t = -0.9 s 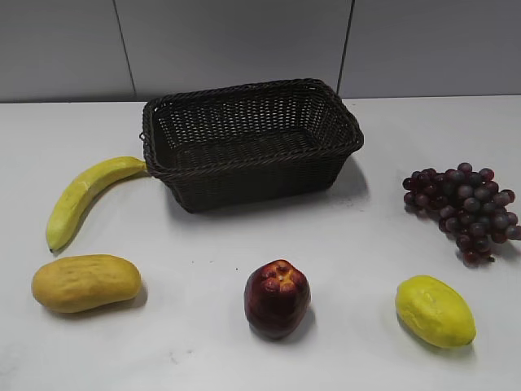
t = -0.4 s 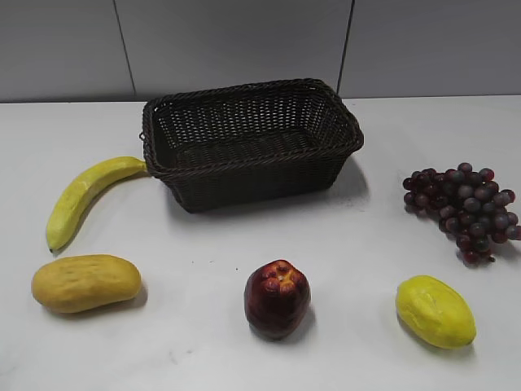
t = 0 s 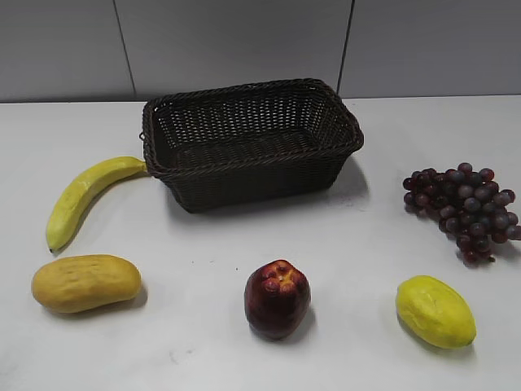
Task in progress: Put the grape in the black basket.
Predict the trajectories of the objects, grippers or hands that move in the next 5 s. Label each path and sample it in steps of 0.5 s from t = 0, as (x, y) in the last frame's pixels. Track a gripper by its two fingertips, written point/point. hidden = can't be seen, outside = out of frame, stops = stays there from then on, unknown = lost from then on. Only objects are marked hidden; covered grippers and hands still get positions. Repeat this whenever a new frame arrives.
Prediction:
bunch of dark purple grapes: (465, 208) (465, 208) (465, 208) (460, 207) (464, 209) (465, 104) (366, 15) (282, 58) (265, 123) (266, 138) (266, 138)
robot's right gripper: outside outside (467, 181)/(512, 176) (447, 211)/(486, 206) (457, 212)/(483, 208) (487, 72)/(511, 66) outside (266, 65)/(282, 51) (247, 93)/(278, 72) outside outside

